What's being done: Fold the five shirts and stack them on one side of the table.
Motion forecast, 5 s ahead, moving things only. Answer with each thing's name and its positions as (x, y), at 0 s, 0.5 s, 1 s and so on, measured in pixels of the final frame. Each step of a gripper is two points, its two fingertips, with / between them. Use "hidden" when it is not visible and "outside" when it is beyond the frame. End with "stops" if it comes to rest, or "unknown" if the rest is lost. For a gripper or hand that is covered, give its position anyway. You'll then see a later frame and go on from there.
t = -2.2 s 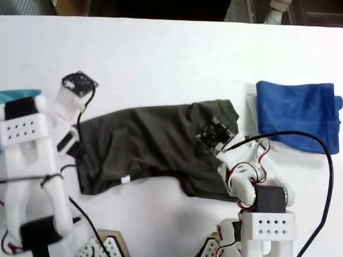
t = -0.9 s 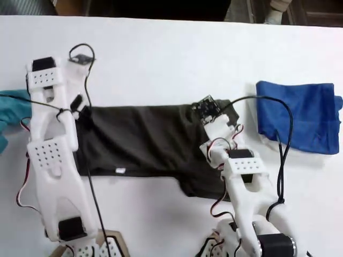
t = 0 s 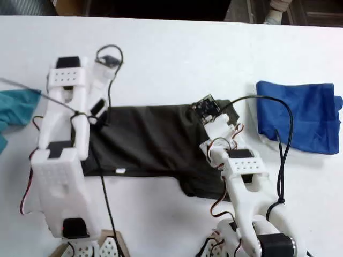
dark olive shirt: (160, 145) (159, 142) (158, 140) (158, 140) (158, 140) (157, 140) (155, 139) stops
left gripper: (100, 131)/(91, 127) (95, 129)/(88, 127) (98, 114)/(91, 112) (87, 147)/(77, 143) (82, 160)/(72, 156) (79, 158)/(70, 155) (70, 156)/(62, 154) (67, 154)/(58, 151) (78, 136)/(69, 134) (97, 129)/(88, 126) (97, 124)/(88, 121)
right gripper: (212, 152)/(218, 148) (212, 152)/(218, 148) (212, 152)/(218, 148) (212, 152)/(218, 148) (212, 152)/(218, 148) (212, 152)/(218, 148) (212, 152)/(218, 148) (212, 152)/(218, 148) (214, 147)/(220, 143) (214, 131)/(220, 127) (211, 120)/(217, 117)

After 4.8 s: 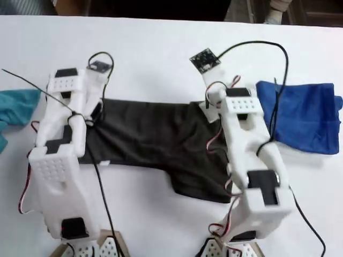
left gripper: (96, 126)/(88, 123) (97, 122)/(89, 119) (94, 113)/(86, 111) (88, 108)/(80, 106) (88, 115)/(78, 112) (93, 135)/(82, 132) (92, 145)/(82, 142) stops
right gripper: (211, 119)/(217, 115) (211, 123)/(217, 119) (214, 114)/(220, 110) (206, 113)/(212, 110) (196, 134)/(201, 130) (185, 173)/(190, 167) (177, 188)/(183, 178) (178, 193)/(185, 177) (179, 190)/(187, 175) (179, 190)/(188, 175) (180, 192)/(187, 178)

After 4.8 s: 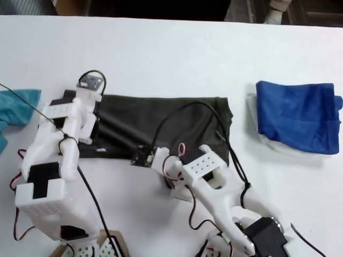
dark olive shirt: (152, 133) (152, 133) (152, 134) (149, 130) (145, 127) stops
left gripper: (92, 145)/(82, 142) (92, 145)/(82, 142) (92, 145)/(82, 142) (92, 145)/(82, 142) (92, 145)/(82, 142) (92, 145)/(82, 142) (92, 145)/(82, 142) (92, 145)/(82, 142) (87, 138)/(77, 135) (69, 117)/(57, 114) (77, 132)/(59, 129)
right gripper: (180, 193)/(188, 177) (181, 191)/(187, 179) (182, 186)/(186, 180) (182, 155)/(184, 150) (179, 126)/(182, 121) (181, 113)/(186, 106) (191, 117)/(199, 108) (198, 130)/(206, 123) (201, 127)/(208, 122) (206, 127)/(212, 122) (208, 126)/(214, 122)

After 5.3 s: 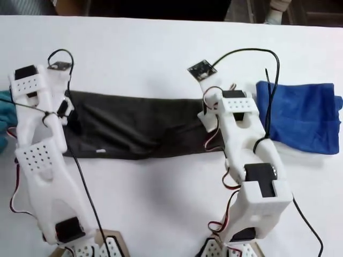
dark olive shirt: (144, 126) (144, 126) (144, 126) (144, 126) (145, 126) (147, 126) (149, 126) (154, 127) (166, 127) stops
left gripper: (80, 134)/(60, 131) (79, 130)/(58, 127) (75, 132)/(57, 130) (75, 133)/(60, 131) (76, 131)/(69, 129) (81, 124)/(76, 123) (98, 117)/(93, 115) (124, 112)/(119, 110) (184, 118)/(181, 114) (183, 117)/(176, 111) (132, 111)/(122, 106)
right gripper: (208, 126)/(214, 122) (208, 126)/(214, 122) (208, 126)/(214, 122) (211, 126)/(217, 122) (225, 126)/(231, 123) (228, 126)/(234, 123) (238, 123)/(245, 122) (248, 121)/(255, 121) (256, 120)/(263, 121) (256, 120)/(263, 121) (243, 121)/(250, 121)

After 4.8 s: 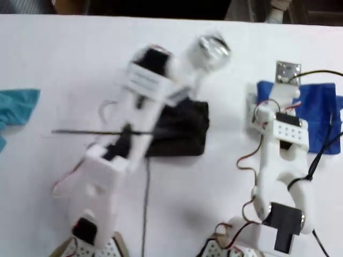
left gripper: (182, 117)/(173, 109) (56, 103)/(46, 101) (50, 146)/(40, 145) (70, 174)/(61, 173) stops
right gripper: (256, 120)/(263, 121) (224, 123)/(231, 120) (178, 105)/(184, 100) (147, 111)/(152, 107) (174, 117)/(178, 111) (189, 122)/(192, 116) (163, 118)/(167, 113) (154, 116)/(159, 110) (156, 114)/(161, 109) (158, 112)/(163, 107) (156, 119)/(160, 114)

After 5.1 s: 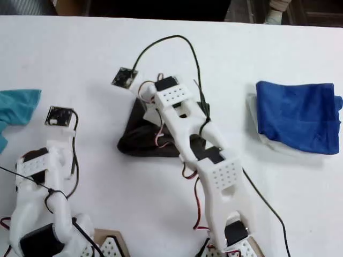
dark olive shirt: (167, 128) (167, 128) (170, 130) (172, 133) (173, 134) (173, 134) (173, 134) (173, 134) (173, 133) (173, 128) (173, 125)
right gripper: (154, 122)/(159, 117) (163, 124)/(167, 118) (183, 131)/(186, 125) (190, 136)/(193, 130) (171, 141)/(175, 136) (179, 127)/(184, 122) (207, 116)/(213, 112) (208, 118)/(214, 114) (209, 113)/(214, 109) (205, 102)/(211, 98) (203, 95)/(208, 91)

